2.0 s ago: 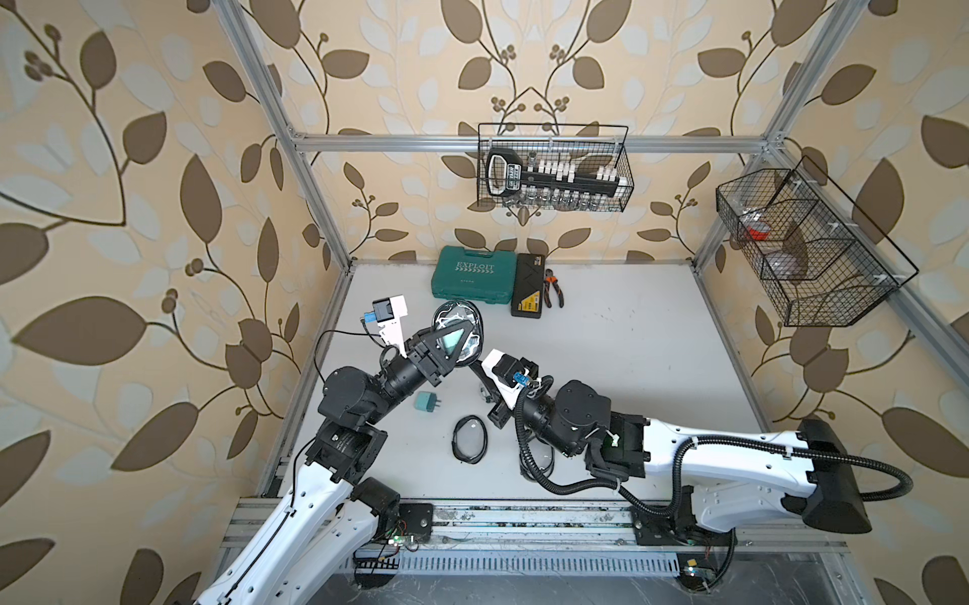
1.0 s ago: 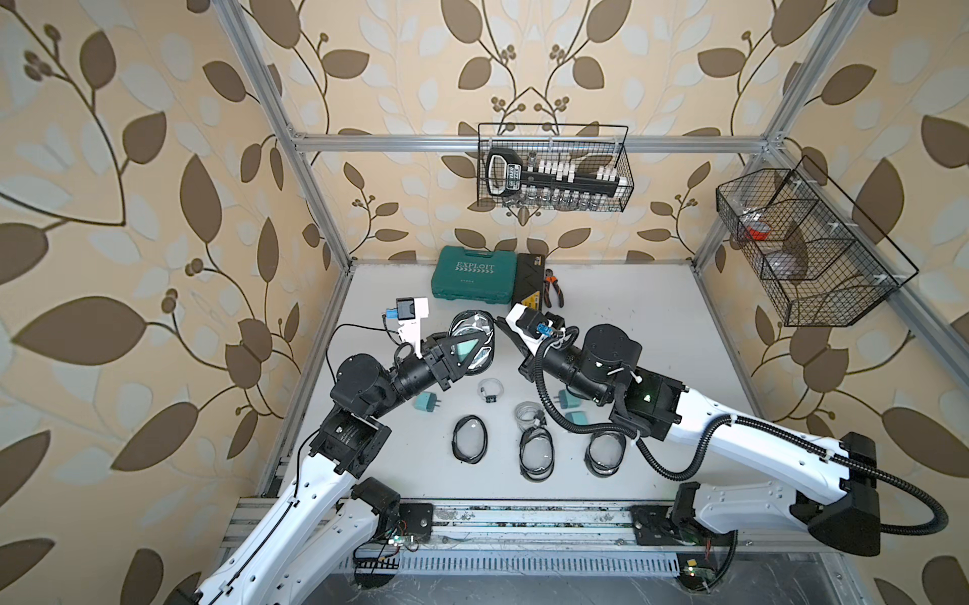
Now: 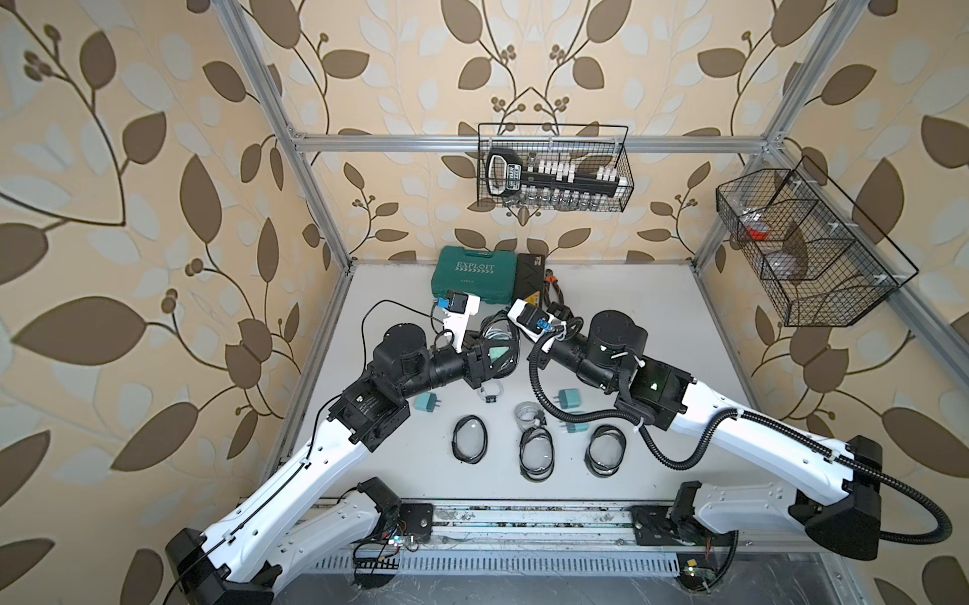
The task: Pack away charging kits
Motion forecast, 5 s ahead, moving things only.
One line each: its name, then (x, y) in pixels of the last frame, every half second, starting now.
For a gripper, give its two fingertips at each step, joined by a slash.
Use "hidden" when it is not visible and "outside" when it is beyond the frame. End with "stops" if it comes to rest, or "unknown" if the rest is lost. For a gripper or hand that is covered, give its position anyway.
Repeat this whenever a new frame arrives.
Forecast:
clear black-rimmed pouch with charging kit: (500, 345) (496, 328) (493, 314) (493, 311) (492, 309) (497, 322) (506, 334) (500, 340) (456, 338) (430, 339) (431, 342)
robot's left gripper: (510, 340)/(518, 345) (501, 324)/(515, 338) (495, 320)/(506, 336) (493, 316)/(499, 323) (496, 316)/(504, 320) (501, 335)/(510, 340) (507, 346)/(516, 350) (496, 347)/(506, 348) (451, 333)/(457, 326) (436, 350)/(443, 335) (409, 374)/(427, 341)
robot's right gripper: (505, 312)/(506, 311) (509, 305)/(509, 305) (521, 294)/(521, 294) (516, 296)/(517, 296) (522, 288)/(522, 288) (522, 303)/(522, 303) (523, 307)/(523, 307) (506, 331)/(517, 288) (526, 352)/(555, 320) (557, 353)/(591, 348) (561, 363)/(593, 363)

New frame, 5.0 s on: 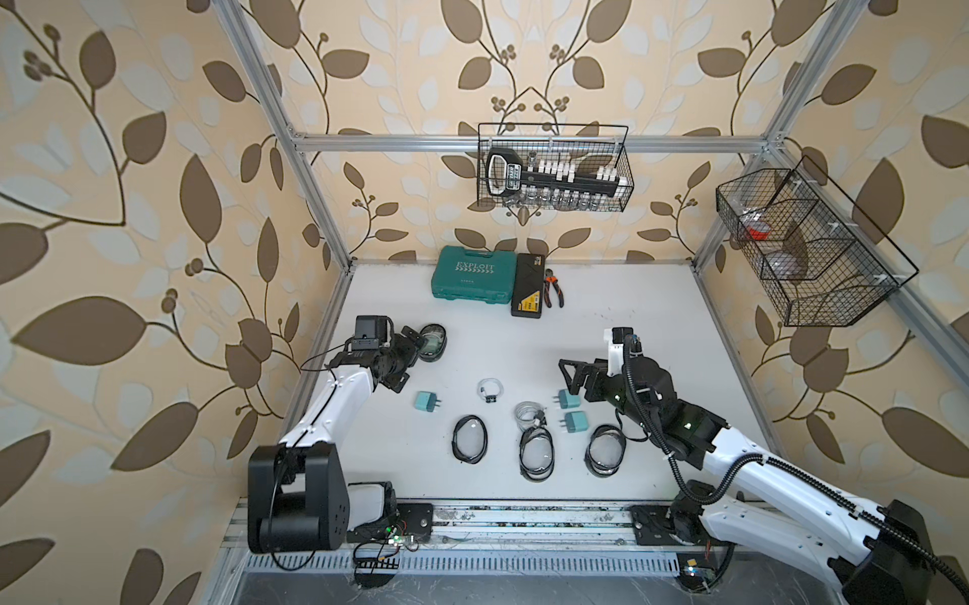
robot's left gripper: (409, 374)/(427, 341) (415, 405)/(442, 382) (436, 404)/(467, 389) (465, 413)/(493, 412) (463, 424)/(491, 427) (459, 423)/(488, 430) (456, 433)/(482, 441) (454, 430)/(482, 438) (457, 437)/(487, 446) (455, 443)/(482, 454) (466, 444)/(474, 448)
robot's right gripper: (561, 363)/(593, 363) (548, 388)/(568, 387) (530, 381)/(554, 383) (565, 380)/(598, 388) (570, 386)/(603, 395) (568, 391)/(599, 399) stops

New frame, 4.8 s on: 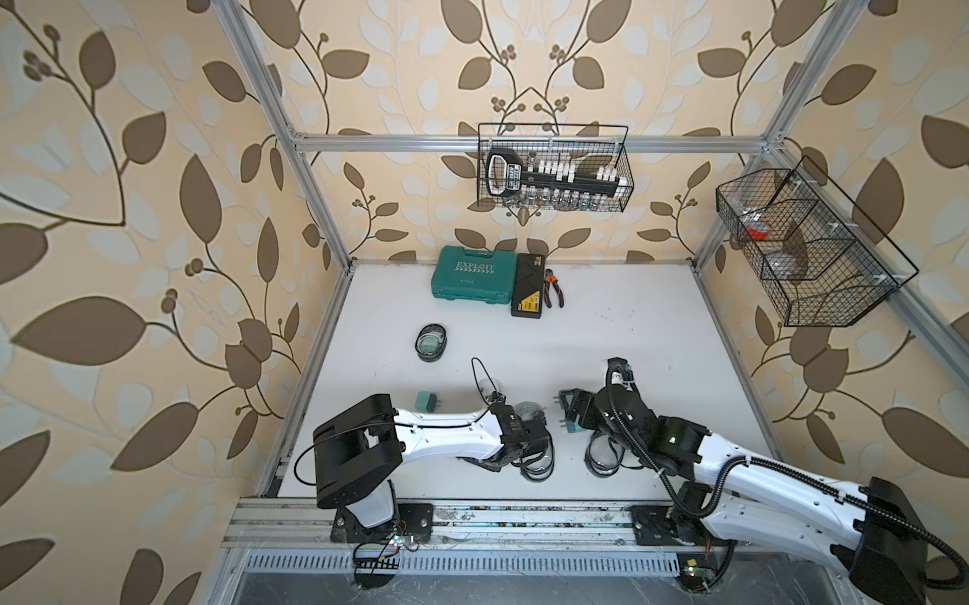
clear black-rimmed zip pouch: (483, 448) (483, 446) (476, 435) (474, 421) (493, 414) hidden hidden (520, 403) (523, 399) stops
robot's left gripper: (459, 443)/(479, 451) (463, 441)/(478, 448) (461, 437)/(464, 438) (475, 419)/(476, 419) (494, 414)/(495, 414) (512, 408)/(513, 408) (520, 408)/(521, 408) (523, 408)/(524, 408) (507, 399)/(531, 404) (506, 407)/(530, 413) (498, 399)/(516, 403)
robot's right gripper: (563, 395)/(593, 402) (564, 396)/(594, 403) (564, 396)/(594, 403) (567, 396)/(597, 403) (542, 406)/(567, 408) (525, 405)/(538, 405) (520, 398)/(529, 399) (524, 396)/(524, 396) (532, 392)/(532, 392) stops

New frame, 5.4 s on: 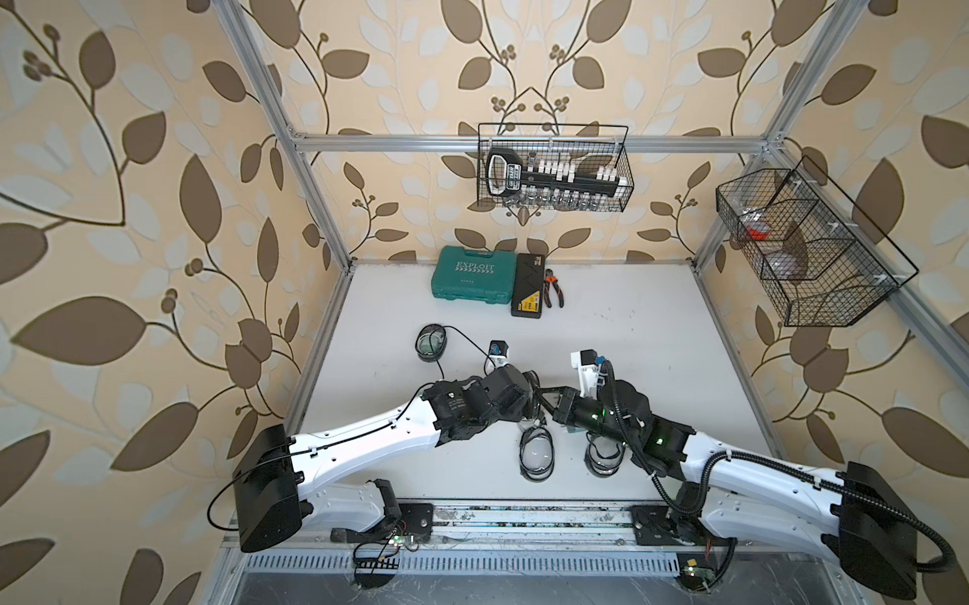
clear black-rimmed zip pouch: (525, 396) (524, 397) (524, 397) (520, 393) (503, 387) (467, 388) (442, 393) (444, 393) (457, 394) (480, 396) (495, 394)
coiled white cable: hidden hidden hidden hidden hidden (489, 389) (489, 389) (490, 389) (501, 387) (515, 386) (498, 401)
robot's left gripper: (501, 392)/(520, 393) (513, 389)/(525, 390) (511, 391)/(521, 392) (509, 392)/(510, 392) (472, 383)/(473, 383) (433, 386)/(434, 385) (428, 388)/(429, 388) (429, 388)/(430, 388) (444, 387)/(445, 387) (467, 393)/(469, 393) (486, 387)/(488, 387)
robot's right gripper: (535, 393)/(535, 393) (532, 394)/(533, 394) (532, 393)/(532, 393) (531, 392)/(531, 392) (516, 388)/(520, 389) (496, 384)/(513, 385) (494, 386)/(513, 386) (498, 387)/(510, 386) (521, 386)/(521, 386) (521, 387)/(521, 387) (509, 396)/(509, 396)

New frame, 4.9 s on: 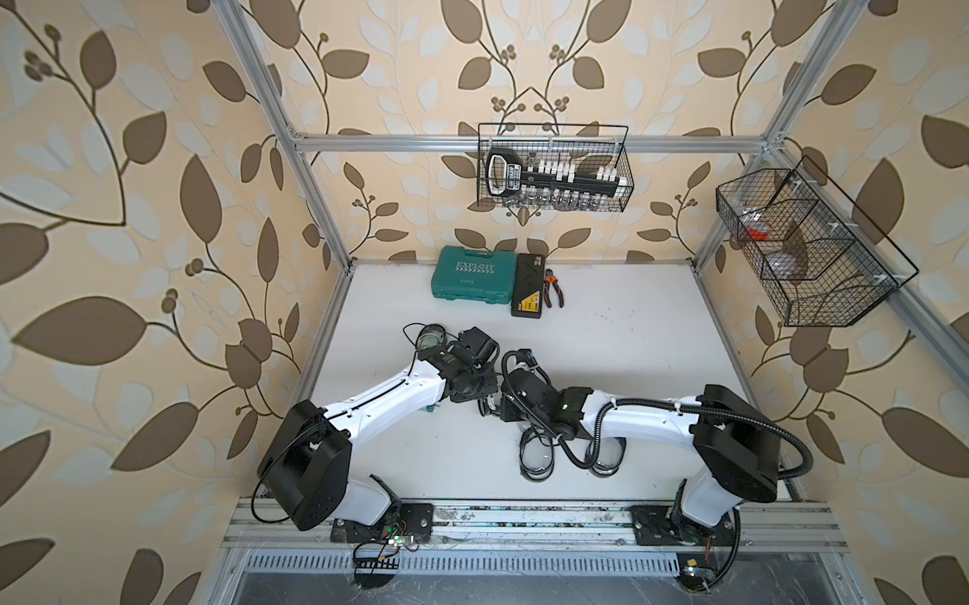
robot's right gripper: (506, 397)/(507, 397) (514, 390)/(514, 390) (506, 384)/(520, 384) (544, 377)/(577, 390) (556, 386)/(584, 405) (528, 369)/(557, 383) (520, 369)/(553, 378) (525, 382)/(558, 393) (518, 376)/(548, 386) (527, 380)/(542, 384) (532, 371)/(544, 374)

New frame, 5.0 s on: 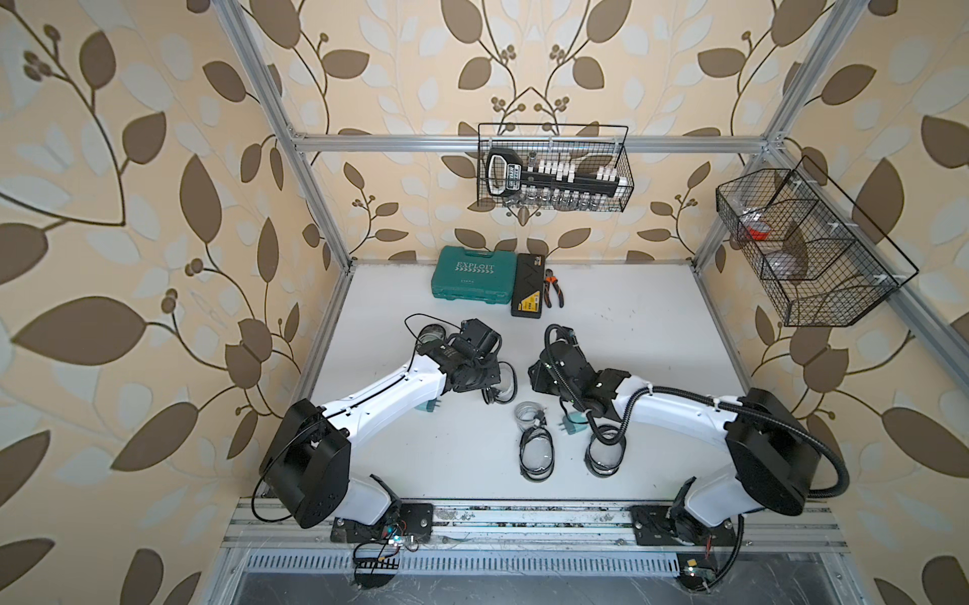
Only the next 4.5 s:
clear black-rimmed zip pouch: (501, 383) (510, 381) (515, 381) stops
coiled white cable: (501, 386) (508, 386) (514, 386) hidden hidden (516, 387) stops
robot's left gripper: (487, 376)/(488, 376) (499, 374)/(500, 374) (507, 372)/(508, 372) (509, 376)/(510, 376) (509, 378)/(510, 378) (501, 377)/(520, 373) (469, 377)/(493, 369) (455, 390)/(489, 379) (475, 385)/(507, 375) (495, 386)/(523, 374)
robot's right gripper: (532, 371)/(544, 374) (513, 377)/(525, 377) (512, 378)/(524, 379) (515, 377)/(526, 378) (511, 377)/(528, 379) (519, 363)/(537, 366) (511, 371)/(529, 373) (528, 375)/(534, 376) (537, 375)/(538, 375) (535, 376)/(535, 376)

